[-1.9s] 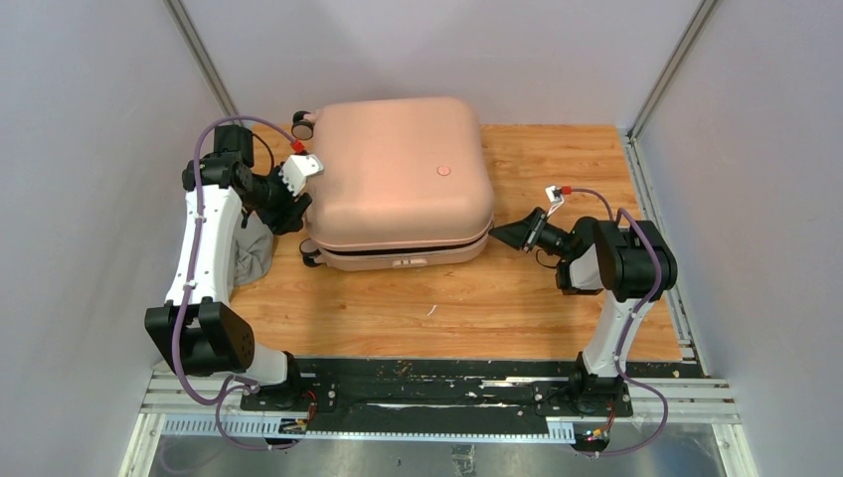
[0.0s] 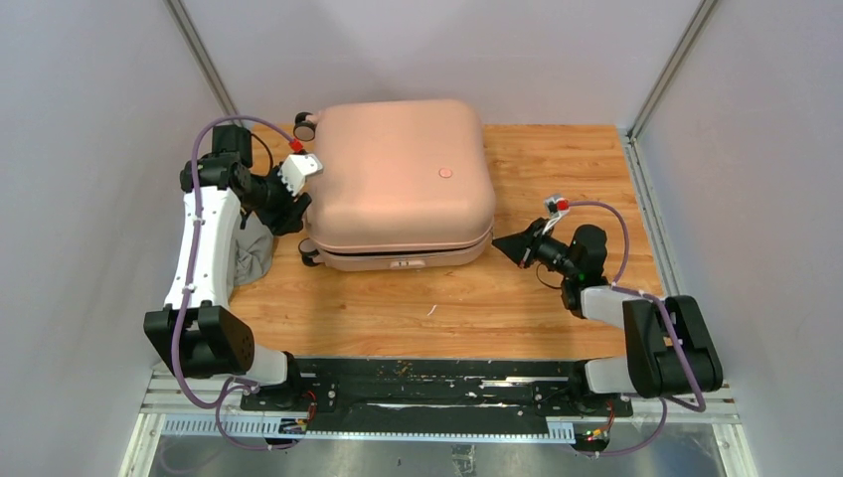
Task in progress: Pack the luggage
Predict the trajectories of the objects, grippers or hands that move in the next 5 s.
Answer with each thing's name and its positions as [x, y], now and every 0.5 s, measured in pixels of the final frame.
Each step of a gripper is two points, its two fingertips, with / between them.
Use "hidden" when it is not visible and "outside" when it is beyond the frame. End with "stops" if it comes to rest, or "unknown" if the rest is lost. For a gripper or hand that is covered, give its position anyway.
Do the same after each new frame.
robot's right gripper: [493, 241]/[493, 241] [486, 262]/[491, 259] [489, 238]/[502, 230] [489, 227]/[493, 223] [493, 220]/[493, 219] [493, 220]/[493, 220] [496, 220]/[496, 220] [492, 228]/[501, 223] [486, 222]/[490, 216] stops

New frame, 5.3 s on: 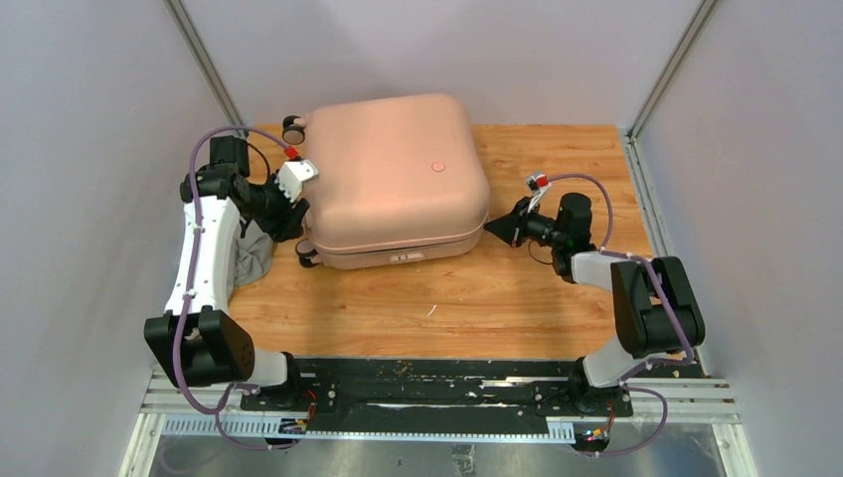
pink hard-shell suitcase: [393, 181] [393, 183] [392, 185] [391, 187] [401, 182] [409, 173] stops
robot's left gripper: [290, 217]/[303, 233] [291, 224]/[303, 240] [282, 216]/[296, 232] [282, 213]/[297, 229] [291, 210]/[306, 227] [318, 210]/[333, 224] [321, 212]/[335, 226] [326, 214]/[340, 228] stops
robot's right gripper: [484, 226]/[484, 226] [479, 236]/[479, 236] [477, 243]/[477, 243] [474, 246]/[475, 246] [434, 280]/[434, 280] [448, 257]/[458, 249] [476, 249]/[494, 241] [477, 234]/[492, 228] [479, 222]/[487, 218] [482, 217]/[482, 217] [479, 219]/[479, 219]

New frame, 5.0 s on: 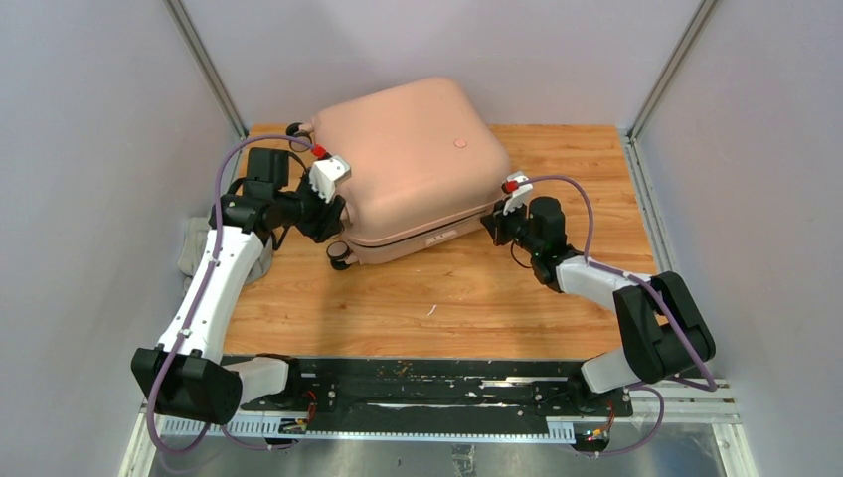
robot's left gripper: [330, 214]/[343, 228] [339, 221]/[352, 235] [340, 221]/[352, 235] [340, 221]/[351, 234] [339, 221]/[351, 234] [339, 220]/[351, 234] [339, 220]/[351, 234] [336, 223]/[348, 236] [328, 227]/[341, 241] [331, 232]/[343, 245] [337, 238]/[349, 250]
robot's right gripper: [480, 218]/[480, 218] [435, 244]/[435, 244] [465, 223]/[495, 209] [482, 229]/[511, 227] [468, 225]/[494, 219] [467, 222]/[474, 220] [469, 222]/[469, 222] [458, 229]/[458, 229] [450, 237]/[450, 237] [446, 243]/[446, 243] [427, 253]/[427, 253]

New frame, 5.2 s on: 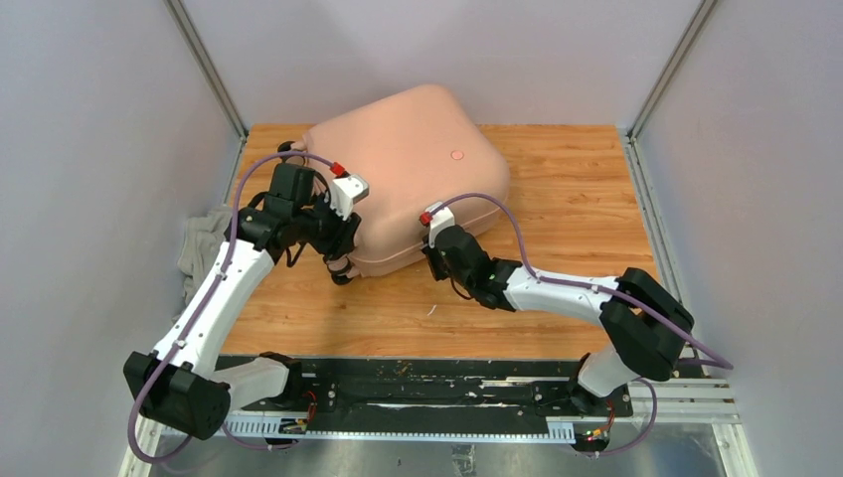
robot's left gripper: [345, 236]/[357, 248] [383, 229]/[387, 234] [354, 213]/[377, 246] [362, 249]/[379, 279] [370, 256]/[386, 281] [369, 260]/[379, 272] stops
robot's right gripper: [425, 256]/[425, 256] [403, 274]/[414, 266] [460, 242]/[485, 235] [448, 247]/[468, 239] [450, 251]/[469, 243] [452, 250]/[470, 242] [453, 240]/[463, 236] [455, 237]/[457, 236] [455, 238]/[455, 238] [454, 240]/[454, 240] [426, 262]/[426, 262]

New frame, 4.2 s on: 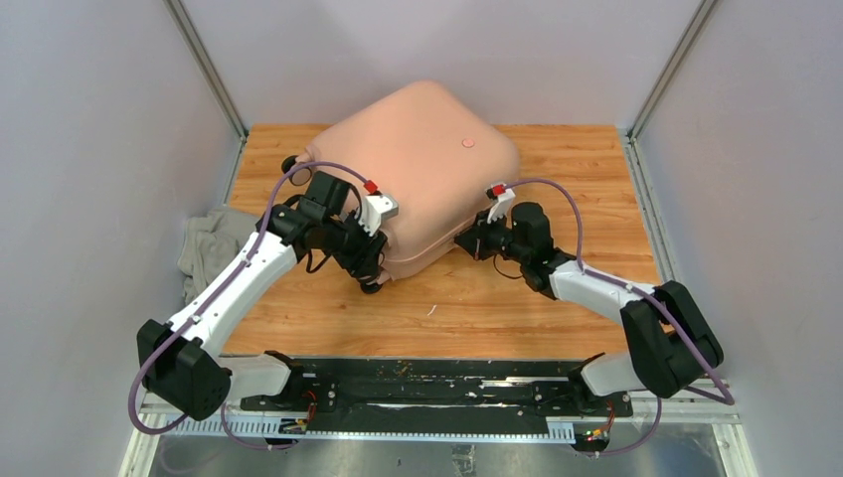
pink hard-shell suitcase: [414, 179] [414, 180] [415, 181] [416, 182] [416, 182] [416, 182] [417, 182] [417, 182] [410, 183] [403, 184] [396, 185]
robot's left gripper: [369, 259]/[379, 272] [367, 260]/[377, 273] [370, 262]/[380, 275] [383, 238]/[401, 265] [325, 156]/[354, 186] [284, 160]/[314, 178] [294, 165]/[316, 184] [307, 192]/[317, 200] [289, 226]/[303, 233] stops
robot's right gripper: [455, 238]/[455, 238] [442, 249]/[442, 249] [395, 282]/[395, 282] [460, 238]/[476, 236] [468, 250]/[487, 253] [465, 256]/[488, 262] [461, 260]/[483, 267] [467, 234]/[485, 240] [464, 214]/[484, 217] [472, 252]/[491, 249] [453, 242]/[463, 235]

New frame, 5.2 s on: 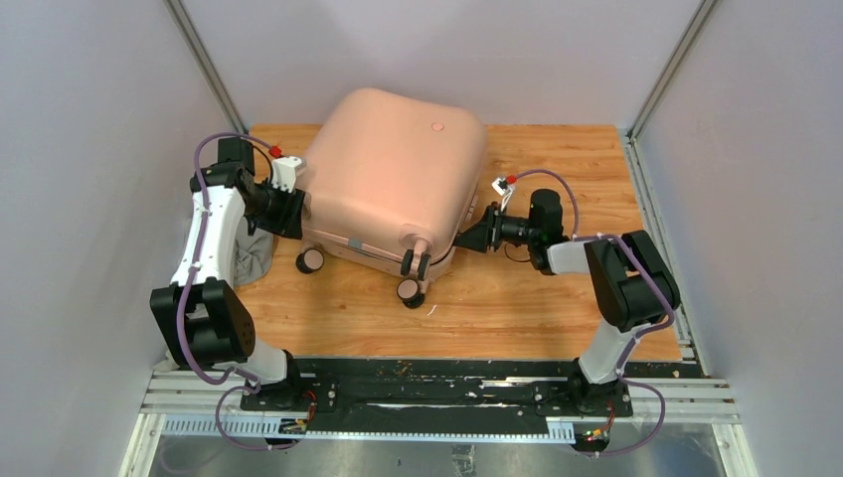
robot's left gripper: [289, 230]/[303, 235] [288, 229]/[303, 235] [290, 230]/[305, 235] [291, 229]/[306, 234] [289, 225]/[304, 232] [286, 232]/[302, 238] [313, 201]/[338, 235] [408, 229]/[389, 270] [446, 246]/[408, 264] [435, 258]/[419, 262] [434, 255]/[417, 258]
robot's right gripper: [453, 240]/[457, 237] [457, 236]/[457, 236] [459, 240]/[459, 240] [456, 257]/[456, 257] [449, 269]/[449, 269] [453, 231]/[453, 231] stops

